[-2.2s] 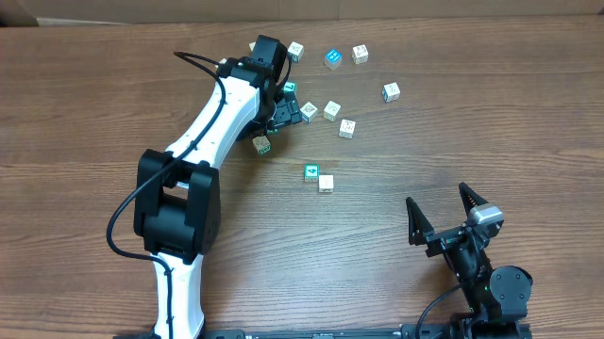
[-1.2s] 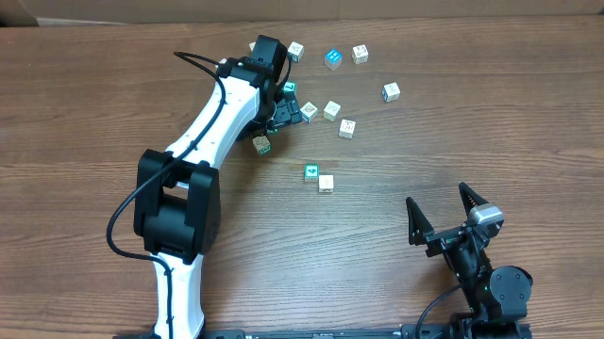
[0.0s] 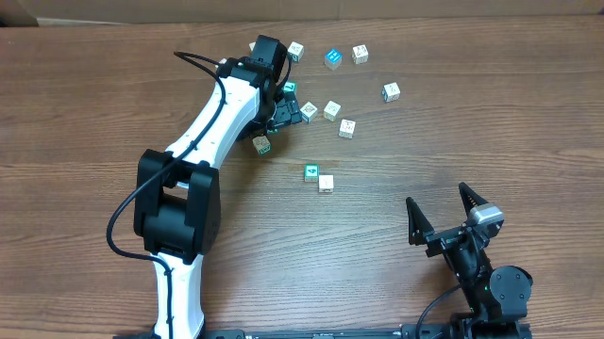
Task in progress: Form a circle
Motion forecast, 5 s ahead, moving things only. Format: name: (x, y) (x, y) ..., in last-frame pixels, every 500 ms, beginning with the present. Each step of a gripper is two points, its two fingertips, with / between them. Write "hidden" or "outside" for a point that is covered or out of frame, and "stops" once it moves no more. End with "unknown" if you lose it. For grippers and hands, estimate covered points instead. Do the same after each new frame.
robot's left gripper: (249, 132)/(290, 120) (250, 132)/(290, 120) (251, 127)/(291, 115) (252, 126)/(292, 114) (260, 123)/(283, 117) (270, 103)/(270, 103) (256, 50)/(256, 50) (240, 55)/(240, 55) (239, 54)/(239, 54) (238, 54)/(238, 54) (221, 51)/(246, 49)

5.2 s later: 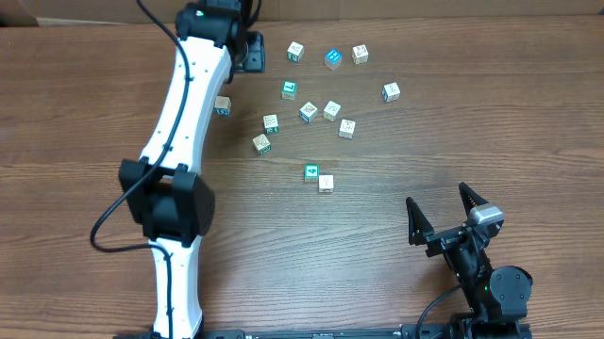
wooden letter block with green side: (271, 124) (271, 124) (271, 124) (271, 124) (271, 125) (268, 121) (260, 124) (261, 145) (271, 162) (268, 183) (279, 182)
robot's left gripper: (222, 63)/(253, 61) (241, 89)/(262, 87) (256, 107)/(281, 106) (259, 119)/(279, 117) (264, 119)/(275, 117) (264, 116)/(274, 115) (252, 112)/(261, 111) (257, 139)/(265, 138) (271, 155)/(280, 155) (265, 175)/(273, 176) (278, 174)/(286, 175)

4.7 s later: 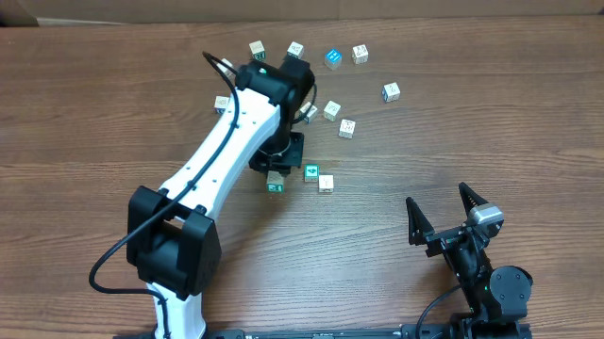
wooden letter block with green side: (275, 182) (281, 183) (280, 189) (287, 200) (298, 207) (303, 205) (304, 206) (305, 206) (305, 206) (306, 206) (311, 205)
robot's left gripper: (273, 174)/(281, 174) (278, 174)/(286, 175) (277, 182)/(285, 182) (283, 192)/(290, 192) (294, 199)/(301, 199) (299, 198)/(306, 198) (301, 198)/(308, 199) (298, 199)/(310, 200) (292, 200)/(317, 202) (294, 207)/(311, 208) (307, 206)/(315, 206)

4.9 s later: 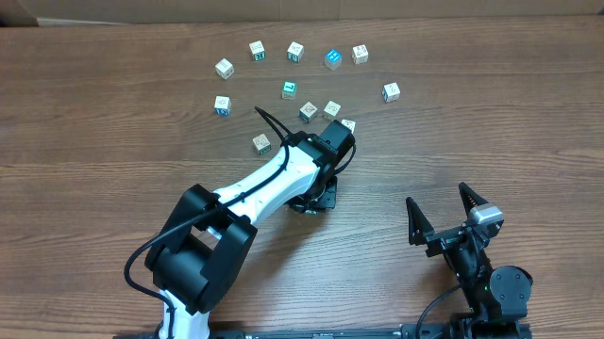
robot's left gripper: (307, 206)/(315, 206) (307, 204)/(320, 204) (306, 205)/(319, 205) (305, 203)/(317, 202) (305, 202)/(318, 201) (305, 202)/(318, 201) (305, 201)/(317, 201) (302, 200)/(318, 200) (293, 205)/(325, 204) (295, 180)/(332, 182) (251, 157)/(289, 152)

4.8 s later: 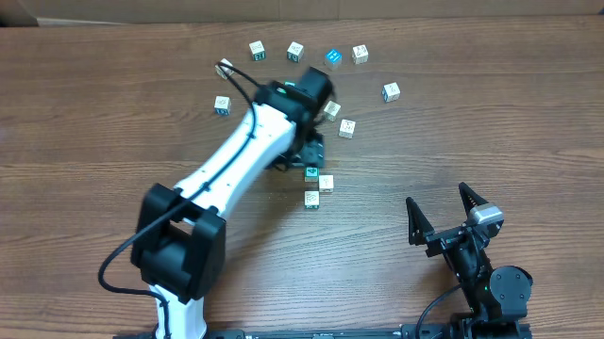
robot's left gripper: (272, 164)/(309, 163) (235, 154)/(279, 145) stops

